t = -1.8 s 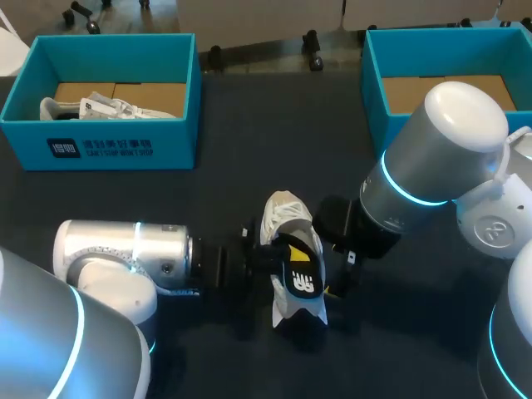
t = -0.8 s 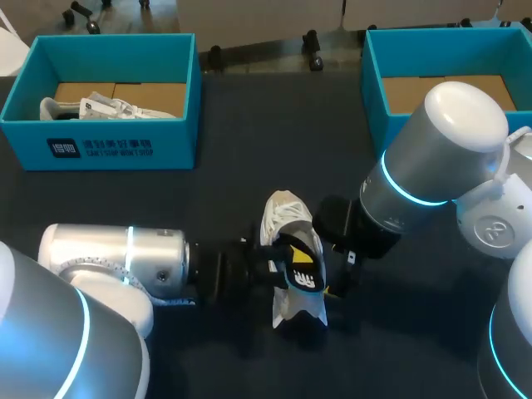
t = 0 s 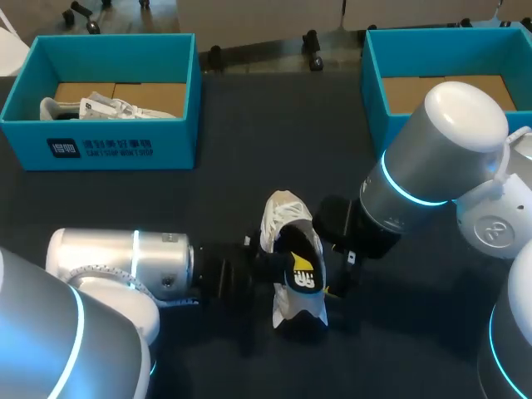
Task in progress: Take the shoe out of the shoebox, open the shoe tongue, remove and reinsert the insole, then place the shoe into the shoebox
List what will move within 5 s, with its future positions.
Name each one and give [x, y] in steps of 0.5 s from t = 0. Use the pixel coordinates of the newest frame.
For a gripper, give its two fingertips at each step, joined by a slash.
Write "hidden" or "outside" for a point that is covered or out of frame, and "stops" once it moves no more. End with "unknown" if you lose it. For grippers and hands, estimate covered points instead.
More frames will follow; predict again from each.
robot's left gripper: [311, 268]/[311, 271] [309, 262]/[308, 265] [310, 256]/[308, 265] [309, 259]/[305, 272] [306, 268]/[305, 271] [306, 261]/[305, 264] [310, 261]/[307, 273] [306, 272]/[305, 275] [306, 266]/[306, 269] [304, 261]/[298, 279] [294, 259]/[286, 278]

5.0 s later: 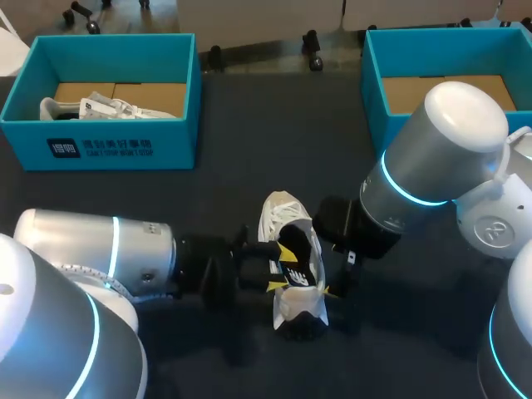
robot's left gripper: [294, 259]/[286, 278] [279, 254]/[269, 272] [247, 261]/[246, 262] [217, 249]/[216, 249] [211, 250]/[210, 250] [222, 242]/[222, 242] [245, 241]/[244, 241] [265, 258]/[264, 257] [275, 268]/[274, 268] [279, 274]/[278, 274] [284, 278]/[283, 278]
robot's right gripper: [330, 293]/[337, 254] [330, 293]/[337, 254] [348, 292]/[350, 252] [389, 293]/[386, 251] [410, 298]/[406, 257] [439, 302]/[433, 259] stops

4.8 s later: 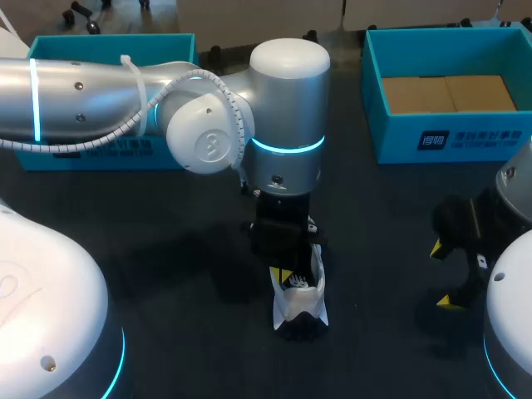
robot's left gripper: [282, 277]/[281, 277] [282, 283]/[281, 283] [286, 290]/[285, 290] [296, 286]/[295, 286] [290, 306]/[290, 306] [297, 291]/[296, 291] [284, 292]/[284, 292] [290, 296]/[289, 296] [299, 290]/[299, 290] [294, 296]/[293, 296] [300, 282]/[300, 282]

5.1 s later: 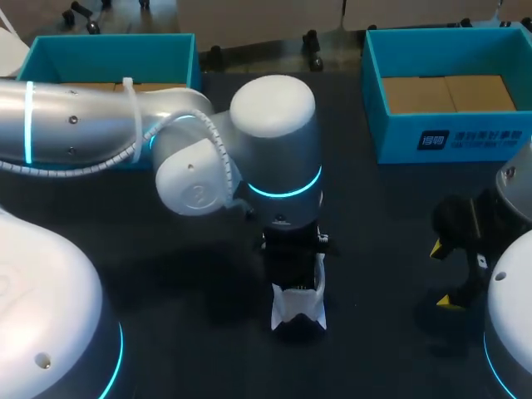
robot's left gripper: [302, 279]/[301, 278] [293, 270]/[292, 270] [307, 271]/[283, 272] [309, 268]/[270, 272] [316, 259]/[270, 264] [317, 244]/[272, 249] [319, 207]/[274, 214] [300, 191]/[272, 194] [292, 226]/[275, 227] [300, 253]/[285, 254] [298, 253]/[282, 254]

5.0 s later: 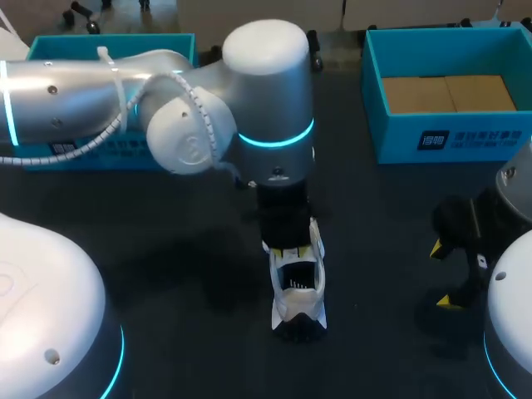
white sneaker: [295, 264] [295, 264] [295, 264] [295, 264] [295, 264] [295, 264] [295, 264] [295, 264] [295, 264] [295, 264] [289, 244]
black insole with white logo: [295, 263] [295, 263] [295, 263] [295, 263] [295, 263] [295, 263] [295, 263] [295, 263] [295, 263] [295, 263] [289, 242]
robot's left gripper: [298, 253]/[282, 254] [305, 236]/[288, 238] [305, 212]/[255, 215] [299, 216]/[248, 226] [294, 223]/[253, 248] [296, 253]/[277, 292] [296, 267]/[304, 309] [293, 281]/[304, 324] [301, 293]/[309, 336] [301, 308]/[308, 338] [298, 317]/[300, 325]

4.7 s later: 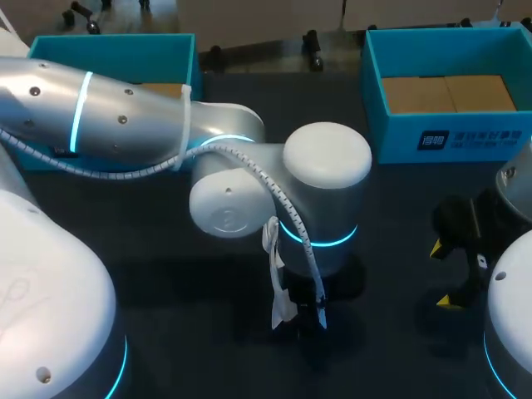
white sneaker: [295, 264] [285, 230] [276, 196] [266, 161] [241, 119] [222, 88] [190, 57] [128, 15] [91, 2] [86, 1] [92, 1]
black insole with white logo: [295, 263] [285, 229] [276, 195] [266, 161] hidden hidden hidden hidden hidden hidden hidden
robot's left gripper: [299, 309]/[305, 334] [300, 317]/[302, 325] [296, 277]/[297, 285] [267, 216]/[268, 223] [231, 158]/[231, 165] [227, 146]/[227, 153] [183, 83]/[184, 88] [121, 42]/[121, 47] [79, 33]/[79, 37] [63, 18]/[62, 22] [55, 13]/[50, 16]

